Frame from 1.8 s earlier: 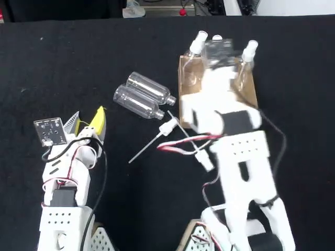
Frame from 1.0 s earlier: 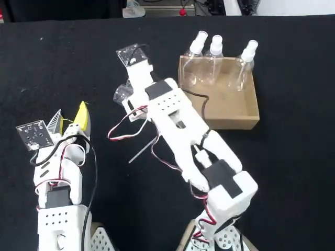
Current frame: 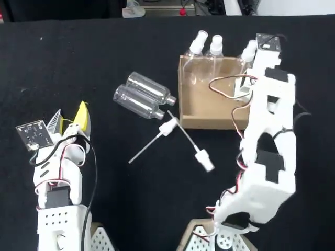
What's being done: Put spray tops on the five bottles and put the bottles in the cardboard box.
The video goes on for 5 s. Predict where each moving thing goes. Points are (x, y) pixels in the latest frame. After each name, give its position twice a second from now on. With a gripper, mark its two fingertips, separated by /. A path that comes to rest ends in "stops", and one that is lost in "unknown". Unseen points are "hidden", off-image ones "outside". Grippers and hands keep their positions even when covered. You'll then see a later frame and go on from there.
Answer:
right gripper: (251, 84)/(265, 86) (247, 88)/(260, 90) (244, 87)/(256, 88) (242, 86)/(255, 88) (242, 85)/(254, 87) (241, 85)/(253, 86) (238, 86)/(251, 87) (234, 87)/(248, 88) (230, 85)/(244, 86) (218, 85)/(234, 85) (180, 94)/(196, 88)

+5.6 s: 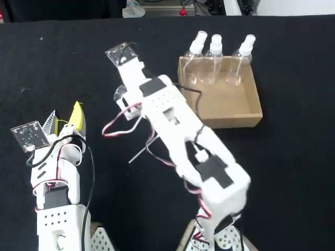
clear plastic bottle: (138, 102) (138, 102) (142, 101) (148, 100) (241, 136) (298, 168) (305, 181) (296, 181) (289, 179) (283, 176) (277, 174)
right gripper: (133, 104)/(151, 93) (133, 107)/(148, 94) (139, 108)/(152, 94) (148, 109)/(157, 94) (237, 144)/(250, 131) (293, 171)/(310, 169) (302, 175)/(319, 182) (294, 168)/(310, 178) (286, 166)/(303, 176) (280, 166)/(296, 177) (273, 166)/(290, 177)

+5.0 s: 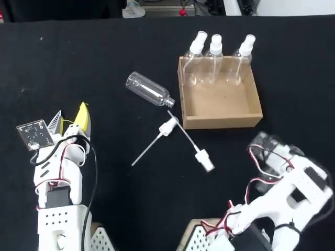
clear plastic bottle: (277, 174) (274, 170) (280, 171) (285, 171) (286, 168) (292, 158) hidden hidden (284, 173) hidden hidden
right gripper: (273, 166)/(290, 177) (271, 154)/(291, 158) (281, 157)/(300, 162) (284, 170)/(300, 167) (273, 177)/(288, 164) (268, 165)/(284, 154) (269, 160)/(286, 150) (278, 174)/(289, 158) (284, 184)/(291, 164) (283, 184)/(291, 165) (282, 182)/(291, 163)

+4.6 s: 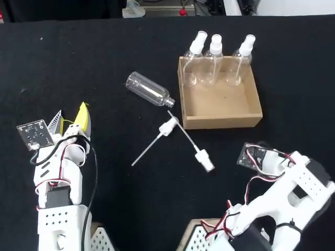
clear plastic bottle: hidden hidden hidden hidden hidden (311, 165) (310, 165) (308, 164) (305, 159) (302, 149) (298, 140)
right gripper: (283, 184)/(291, 165) (282, 181)/(291, 163) (283, 178)/(295, 164) (292, 162)/(312, 168) (297, 162)/(316, 172) (301, 159)/(320, 170) (301, 157)/(320, 169) (300, 158)/(317, 169) (299, 151)/(315, 162) (296, 138)/(314, 149) (294, 125)/(312, 137)

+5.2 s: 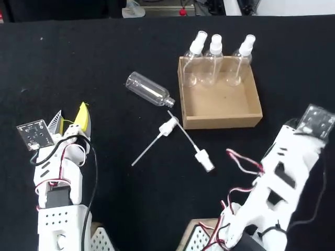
clear plastic bottle: (296, 136) (297, 135) (298, 134) (300, 138) (301, 140) (301, 140) (301, 140) (301, 140) (312, 137) (287, 140) (218, 141)
right gripper: (293, 120)/(312, 132) (292, 121)/(312, 134) (291, 123)/(312, 136) (292, 123)/(320, 139) (295, 123)/(327, 140) (297, 122)/(328, 139) (295, 122)/(324, 140) (292, 121)/(319, 138) (309, 118)/(329, 133) (277, 128)/(301, 133) (208, 131)/(231, 129)

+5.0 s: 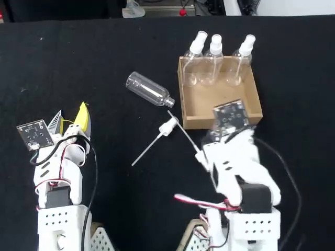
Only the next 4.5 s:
clear plastic bottle: (218, 141) (217, 134) (215, 126) (217, 125) (220, 126) (220, 126) (220, 127) (218, 129) (214, 130) (211, 131)
white spray top with tube: (161, 135) (161, 135) (161, 135) (161, 135) (161, 135) (161, 135) hidden hidden (96, 156) (83, 164)
left gripper: (61, 110)/(84, 102) (79, 119)/(104, 116) (96, 129)/(124, 131) (118, 132)/(144, 140) (140, 132)/(164, 144) (156, 125)/(176, 138) (161, 124)/(176, 136) (143, 130)/(152, 137) (108, 138)/(118, 144) (95, 149)/(105, 155)
right gripper: (208, 131)/(231, 129) (205, 123)/(231, 121) (203, 114)/(231, 113) (205, 114)/(234, 113) (208, 116)/(237, 116) (208, 117)/(237, 116) (208, 118)/(236, 117) (206, 119)/(234, 118) (202, 121)/(230, 119) (199, 122)/(227, 120)

